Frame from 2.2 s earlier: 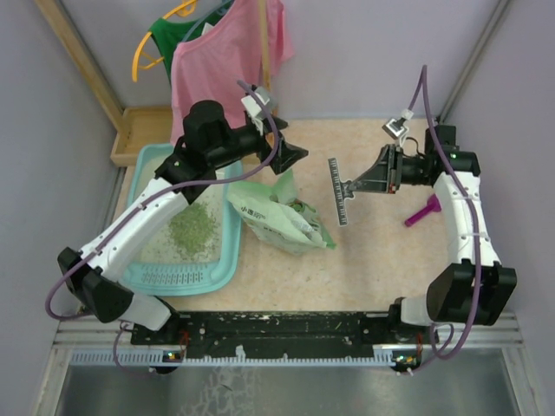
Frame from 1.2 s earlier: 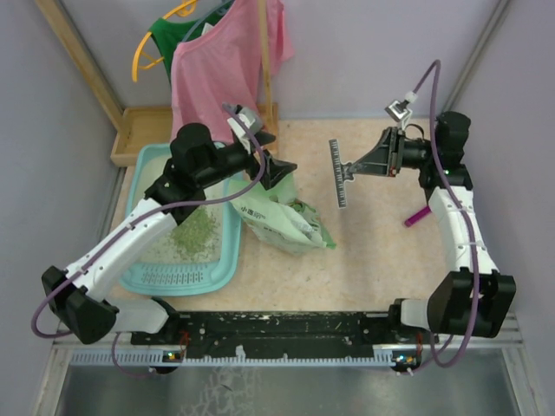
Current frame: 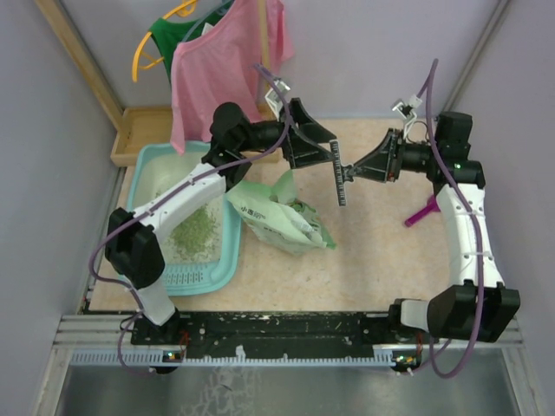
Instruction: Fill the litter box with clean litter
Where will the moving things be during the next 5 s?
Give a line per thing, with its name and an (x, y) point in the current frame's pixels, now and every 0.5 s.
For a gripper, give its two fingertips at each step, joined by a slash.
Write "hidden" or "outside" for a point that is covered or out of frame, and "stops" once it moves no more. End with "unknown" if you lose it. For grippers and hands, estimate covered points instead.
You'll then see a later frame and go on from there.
black and white bag clip: (339, 172) (342, 175) (346, 179) (351, 192) (359, 210) (367, 229) (372, 237) (373, 235) (379, 228) stops
robot's left gripper: (336, 139)/(335, 155) (344, 146)/(346, 161) (341, 154)/(343, 158) (334, 143)/(341, 164) (321, 165)/(328, 197) (321, 164)/(327, 197) (312, 155)/(322, 187) (302, 146)/(319, 175) stops
robot's right gripper: (349, 170)/(349, 168) (350, 172)/(352, 169) (354, 175)/(357, 171) (359, 182)/(362, 177) (368, 192)/(371, 185) (369, 217)/(371, 211) (373, 239)/(376, 236) (372, 233)/(377, 232) (383, 220)/(389, 219) (378, 220)/(384, 219) (376, 221)/(389, 217)

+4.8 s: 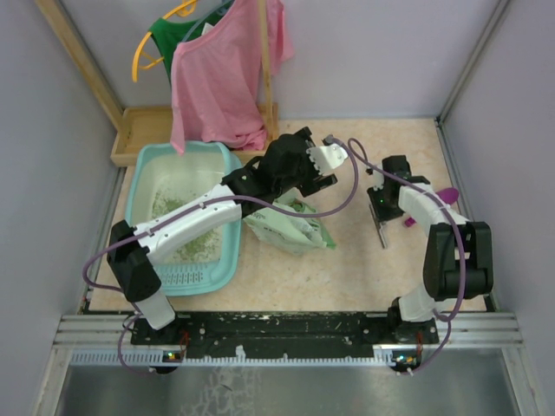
black and white bag clip: (379, 225) (380, 225) (380, 225) (380, 225) (382, 224) (381, 224) (381, 226) (379, 224) (375, 213) (371, 203) (360, 202)
robot's left gripper: (302, 145)/(319, 174) (303, 146)/(319, 175) (302, 146)/(318, 175) (302, 147)/(318, 175) (302, 148)/(318, 177) (302, 149)/(318, 177) (301, 149)/(317, 178) (301, 149)/(317, 178) (302, 149)/(318, 178) (264, 143)/(282, 174) (261, 203)/(270, 238)
robot's right gripper: (379, 221)/(385, 219) (375, 222)/(388, 218) (379, 223)/(387, 221) (381, 222)/(387, 221) (384, 220)/(390, 219) (382, 221)/(389, 219) (377, 224)/(387, 222) (384, 221)/(385, 220) (389, 210)/(390, 209) (381, 200)/(382, 199) (371, 199)/(371, 199)

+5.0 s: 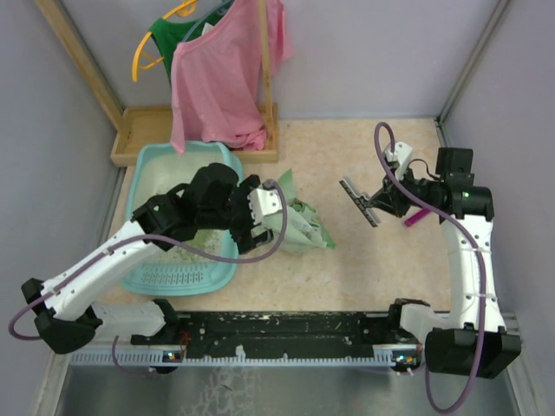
black and white bag clip: (360, 202) (358, 204) (357, 205) (357, 214) (357, 223) (352, 224) (346, 221) (346, 229) (349, 241) (349, 241) (348, 237)
robot's left gripper: (261, 206)/(270, 240) (260, 203)/(267, 236) (276, 204)/(280, 236) (282, 218)/(283, 239) (291, 213)/(291, 213) (291, 218)/(291, 218) (290, 217)/(290, 217) (290, 218)/(290, 218) (284, 221)/(284, 221) stops
robot's right gripper: (371, 200)/(371, 199) (369, 202)/(370, 201) (369, 203)/(369, 202) (366, 217)/(366, 215) (375, 226)/(375, 225) (374, 226)/(374, 225) (355, 206)/(356, 205) (355, 233)/(355, 232) (360, 237)/(360, 235) (358, 240)/(358, 238) (355, 231)/(355, 230)

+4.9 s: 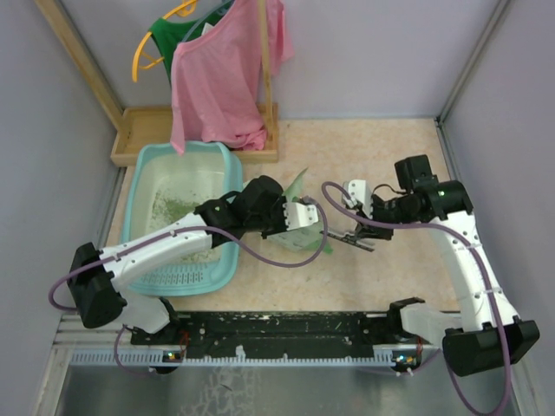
black and white bag clip: (349, 238) (343, 227) (354, 232) (356, 242) (351, 236) (346, 235) (340, 236) (340, 233) (336, 230) (333, 227) (329, 223)
robot's left gripper: (285, 220)/(285, 220) (286, 220)/(286, 220) (288, 218)/(288, 218) (289, 218)/(289, 218) (289, 219)/(289, 219) (290, 219)/(290, 219) (290, 220)/(290, 220) (291, 221)/(291, 221) (293, 220)/(293, 220) (295, 218)/(295, 218) (297, 196)/(303, 229)
robot's right gripper: (355, 233)/(355, 232) (348, 220)/(348, 219) (361, 228)/(361, 227) (363, 238)/(363, 237) (358, 232)/(358, 231) (349, 227)/(349, 225) (345, 229)/(345, 228) (343, 225)/(343, 224) (338, 222)/(338, 221) (334, 219)/(334, 217) (332, 212)/(332, 210)

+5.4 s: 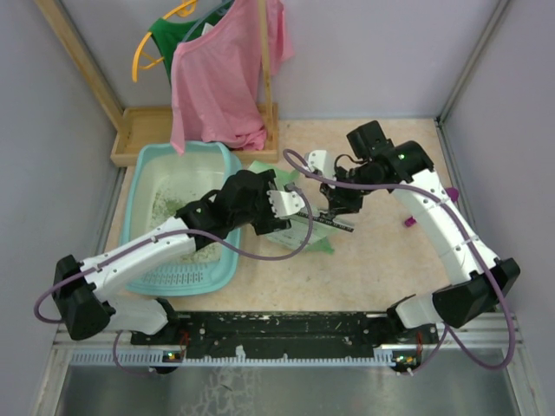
black and white bag clip: (325, 220) (323, 218) (320, 218) (316, 217) (311, 218) (314, 218) (307, 236) (301, 251) stops
light green litter bag: (289, 211) (289, 211) (288, 211) (287, 212) (286, 213) (286, 213) (282, 220) (279, 225) stops
robot's left gripper: (268, 185)/(278, 217) (270, 185)/(279, 217) (270, 183)/(280, 215) (271, 183)/(281, 214) (271, 182)/(281, 214) (272, 180)/(282, 212) (268, 176)/(281, 207) (257, 159)/(277, 191) (218, 139)/(247, 161) (164, 114)/(197, 118) (163, 152)/(190, 148)
robot's right gripper: (330, 211)/(330, 210) (325, 210)/(326, 208) (323, 206)/(323, 205) (317, 204)/(318, 203) (312, 206)/(312, 205) (309, 206)/(313, 193) (328, 185)/(336, 172) (351, 166)/(362, 156) (367, 162)/(380, 155) (399, 150)/(415, 149) (390, 165)/(404, 166)

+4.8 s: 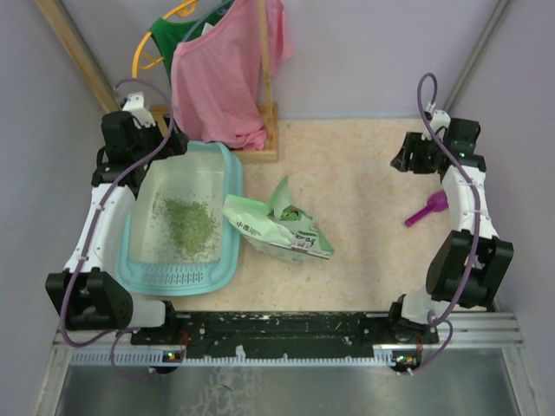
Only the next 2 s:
robot's left gripper: (158, 141)/(186, 137) (170, 157)/(196, 156) (180, 177)/(206, 179) (172, 190)/(200, 193) (171, 189)/(199, 192)
robot's right gripper: (392, 163)/(407, 163) (387, 164)/(400, 165) (384, 182)/(400, 182) (389, 189)/(408, 187) (395, 180)/(421, 181)

